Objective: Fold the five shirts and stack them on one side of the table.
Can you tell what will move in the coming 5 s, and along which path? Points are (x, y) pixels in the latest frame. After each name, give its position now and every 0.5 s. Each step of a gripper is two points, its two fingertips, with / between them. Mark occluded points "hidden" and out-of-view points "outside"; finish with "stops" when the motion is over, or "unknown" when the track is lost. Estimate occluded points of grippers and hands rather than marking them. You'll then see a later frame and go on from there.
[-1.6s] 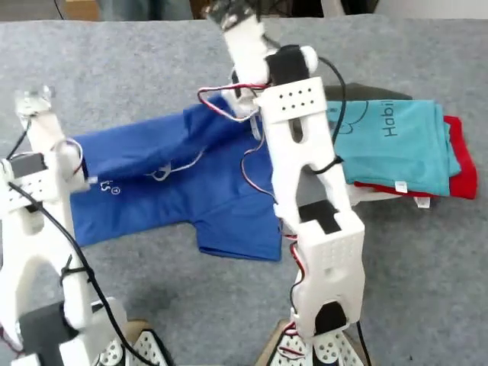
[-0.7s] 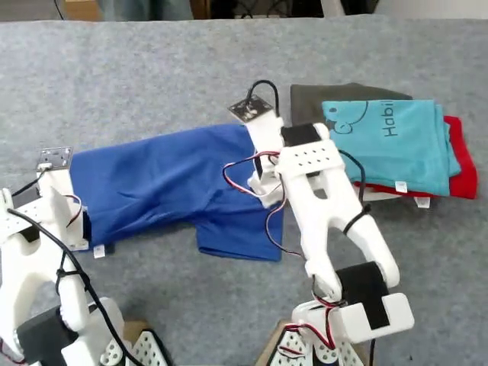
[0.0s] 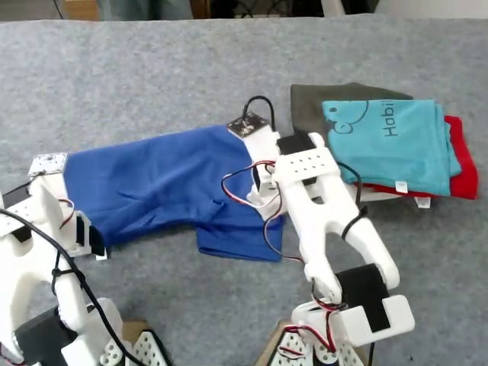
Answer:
left gripper: (82, 252)/(102, 255) (65, 250)/(82, 251) (47, 249)/(62, 247) (37, 249)/(50, 245) (33, 247)/(48, 243) (17, 238)/(34, 233) (32, 194)/(49, 188) (50, 183)/(66, 177) stops
right gripper: (267, 213)/(282, 206) (250, 205)/(263, 198) (233, 196)/(243, 190) (227, 201)/(236, 195) (236, 216)/(245, 211) (244, 204)/(253, 201) (244, 149)/(256, 146) (245, 135)/(258, 133) (249, 132)/(262, 130) (249, 130)/(262, 128) (249, 127)/(262, 125)

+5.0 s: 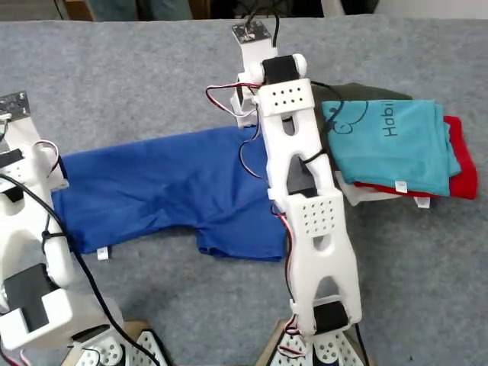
left gripper: (50, 187)/(66, 181) (53, 189)/(69, 183) (56, 192)/(71, 186) (57, 193)/(72, 188) (49, 190)/(66, 184) (63, 218)/(79, 214) (64, 215)/(77, 211) (61, 202)/(71, 198) (57, 189)/(65, 186) (55, 195)/(63, 192) (53, 206)/(61, 203)
right gripper: (249, 127)/(262, 125) (249, 134)/(262, 132) (249, 141)/(262, 138) (250, 143)/(262, 140) (252, 127)/(265, 124) (249, 151)/(261, 148) (254, 163)/(266, 160) (262, 170)/(273, 167) (269, 176)/(280, 173) (268, 196)/(279, 191) (264, 219)/(277, 212)

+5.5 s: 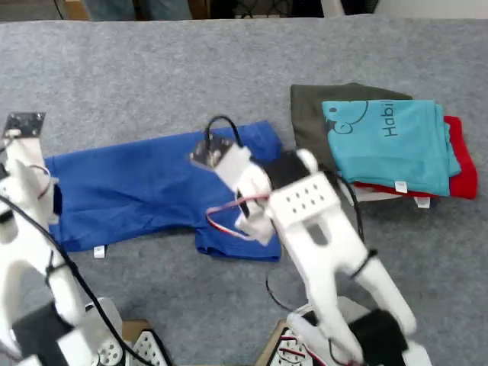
left gripper: (52, 217)/(59, 214) (60, 228)/(67, 225) (66, 236)/(73, 234) (66, 236)/(74, 234) (66, 236)/(74, 234) (66, 236)/(74, 234) (66, 236)/(74, 234) (63, 237)/(71, 234) (54, 238)/(63, 235) (52, 238)/(61, 235) (48, 229)/(60, 228)
right gripper: (261, 242)/(274, 233) (249, 254)/(262, 242) (239, 260)/(251, 247) (239, 242)/(248, 233) (238, 224)/(245, 219) (228, 200)/(234, 196) (219, 181)/(230, 176) (210, 178)/(226, 171) (198, 186)/(212, 178) (204, 188)/(216, 180) (218, 179)/(229, 172)

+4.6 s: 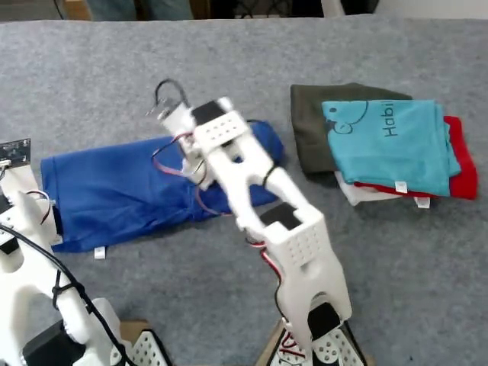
blue T-shirt: (162, 185) (162, 185) (162, 185) (162, 185) (160, 185) (155, 185) (147, 184) (139, 183) (155, 181) stops
left gripper: (52, 238)/(61, 235) (47, 227)/(60, 226) (43, 217)/(59, 217) (38, 206)/(58, 208) (45, 203)/(54, 201) (60, 195)/(65, 192) (82, 184)/(87, 182) (103, 174)/(108, 172) (183, 168)/(188, 169) (194, 153)/(199, 154) (141, 138)/(155, 136)
right gripper: (206, 188)/(218, 180) (221, 177)/(232, 170) (236, 166)/(246, 161) (252, 155)/(260, 151) (252, 155)/(260, 151) (264, 144)/(273, 141) (285, 125)/(295, 124) (307, 107)/(317, 107) (322, 103)/(332, 103) (322, 103)/(332, 103) (290, 114)/(301, 113)

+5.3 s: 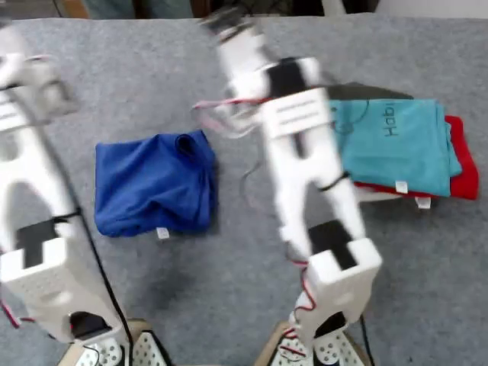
blue T-shirt: (155, 184) (155, 184) (165, 184) stops
left gripper: (58, 116)/(75, 108) (4, 248)/(17, 244) (29, 217)/(41, 213) (76, 169)/(85, 165) (98, 167)/(106, 163) (91, 164)/(99, 161) (84, 219)/(92, 216) (81, 244)/(90, 240) (75, 224)/(85, 220) (66, 188)/(81, 185) (65, 194)/(86, 194)
right gripper: (246, 131)/(256, 128) (181, 210)/(189, 205) (204, 198)/(212, 193) (203, 173)/(212, 168) (208, 159)/(216, 154) (205, 141)/(214, 136) (203, 179)/(212, 174) (209, 204)/(218, 199) (215, 199)/(225, 194) (210, 187)/(225, 182) (194, 190)/(216, 187)

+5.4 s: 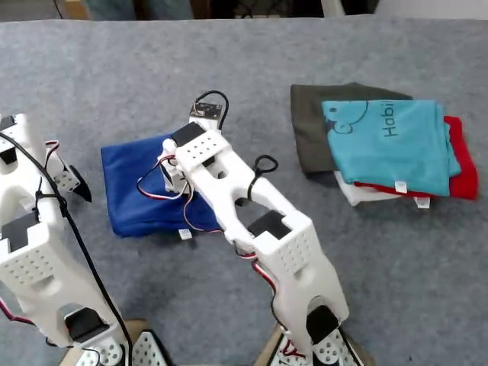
blue T-shirt: (168, 183) (168, 183) (169, 183) (203, 164) (260, 132) (341, 124) (380, 128) (380, 136) stops
left gripper: (64, 200)/(91, 201) (59, 192)/(87, 194) (60, 169)/(88, 169) (64, 160)/(93, 160) (67, 165)/(96, 166) (67, 166)/(96, 168) (74, 166)/(103, 168) (84, 167)/(113, 168) (95, 182)/(119, 185) (104, 221)/(122, 219) (106, 264)/(121, 252)
right gripper: (181, 192)/(210, 191) (184, 194)/(207, 192) (189, 194)/(202, 192) (227, 169)/(235, 167) (286, 127)/(293, 126) (375, 122)/(382, 124) (422, 133)/(429, 135) (427, 136)/(439, 139) (429, 146)/(445, 150) (405, 178)/(423, 183) (368, 215)/(385, 220)

